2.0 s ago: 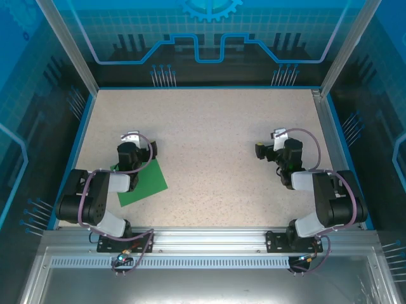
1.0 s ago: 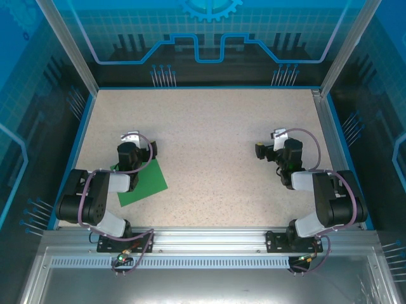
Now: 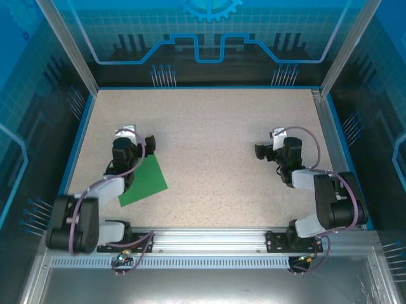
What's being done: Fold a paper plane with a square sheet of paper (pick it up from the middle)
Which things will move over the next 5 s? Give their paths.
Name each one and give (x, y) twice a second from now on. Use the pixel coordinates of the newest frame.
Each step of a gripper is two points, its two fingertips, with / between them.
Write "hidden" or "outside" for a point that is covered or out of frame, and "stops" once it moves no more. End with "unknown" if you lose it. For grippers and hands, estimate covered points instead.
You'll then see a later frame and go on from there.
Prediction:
green square sheet of paper: (138, 177) (138, 177) (146, 176) (166, 172) (178, 173) (178, 173) (186, 170) (216, 172) stops
robot's left gripper: (127, 139)/(149, 137) (137, 161)/(152, 148) (145, 187)/(160, 173) (179, 179)/(195, 170) (168, 172)/(185, 162) (144, 186)/(160, 174) (146, 184)/(162, 174) (158, 184)/(175, 176) (162, 182)/(179, 175) stops
robot's right gripper: (259, 144)/(279, 140) (255, 126)/(274, 128) (223, 153)/(241, 151) (228, 162)/(248, 163) (216, 162)/(229, 163) (174, 163)/(184, 162) (187, 163)/(195, 164) (214, 166)/(224, 168) (210, 166)/(220, 167) (211, 165)/(224, 168) (208, 161)/(229, 158)

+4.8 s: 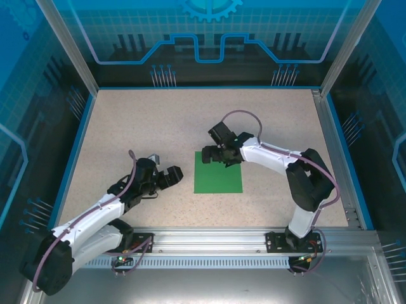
robot's left gripper: (163, 180)/(180, 173) (163, 182)/(179, 173) (165, 183)/(181, 173) (165, 180)/(180, 170) (164, 178)/(180, 169) (168, 178)/(184, 168) (172, 171)/(188, 161) (171, 169)/(188, 159) (168, 170)/(185, 161) (167, 173)/(183, 164) (167, 175)/(183, 166)
robot's right gripper: (208, 158)/(229, 158) (211, 163)/(233, 159) (210, 167)/(231, 165) (210, 171)/(227, 170) (211, 174)/(226, 171) (212, 175)/(227, 170) (213, 166)/(230, 163) (214, 170)/(230, 166) (213, 170)/(228, 164) (210, 167)/(230, 165) (206, 169)/(228, 165)

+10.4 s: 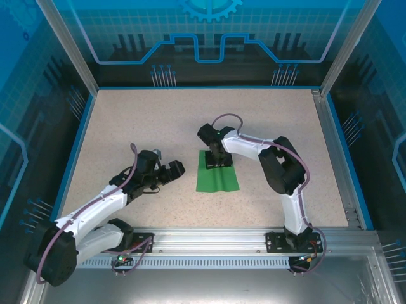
green square sheet of paper: (217, 170) (206, 161) (207, 171) (211, 170) (212, 171) (215, 172) stops
robot's left gripper: (165, 178)/(182, 169) (164, 178)/(181, 169) (177, 178)/(192, 170) (190, 178)/(206, 171) (201, 176)/(207, 173) (208, 174)/(209, 173) (208, 175)/(209, 175) (207, 176)/(208, 176) (208, 173)/(209, 173) (205, 174)/(209, 172) (193, 171)/(202, 167)
robot's right gripper: (212, 167)/(222, 166) (205, 156)/(211, 157) (207, 164)/(214, 169) (214, 164)/(225, 170) (215, 166)/(226, 172) (218, 169)/(230, 175) (218, 169)/(230, 175) (218, 169)/(230, 175) (218, 173)/(228, 177) (221, 174)/(229, 177) (222, 175)/(231, 178)

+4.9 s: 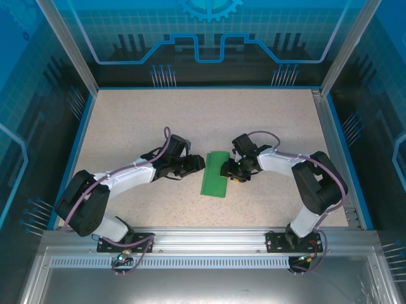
robot's left gripper: (194, 170)/(204, 166) (190, 173)/(200, 169) (190, 173)/(200, 169) (190, 173)/(200, 169) (191, 172)/(200, 169) (196, 173)/(203, 170) (197, 173)/(203, 170) (206, 173)/(206, 173) (210, 173)/(210, 173) stops
robot's right gripper: (223, 175)/(231, 178) (220, 175)/(231, 179) (219, 176)/(232, 179) (219, 176)/(232, 179) (219, 176)/(232, 179) (219, 176)/(232, 179) (219, 176)/(232, 179) (219, 177)/(233, 179) (219, 177)/(233, 180) (218, 176)/(232, 179) (224, 171)/(226, 172)

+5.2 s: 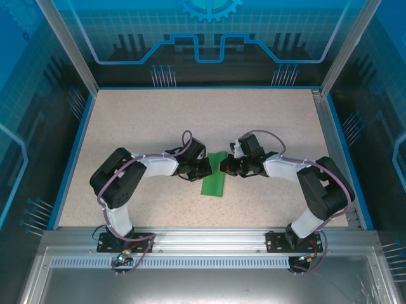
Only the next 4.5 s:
robot's right gripper: (219, 170)/(219, 170) (219, 175)/(219, 175) (222, 178)/(222, 178) (220, 180)/(220, 180) (221, 184)/(221, 184) (220, 189)/(220, 189) (221, 188)/(221, 189) (222, 195)/(222, 195) (223, 197)/(223, 197) (225, 175)/(225, 175)

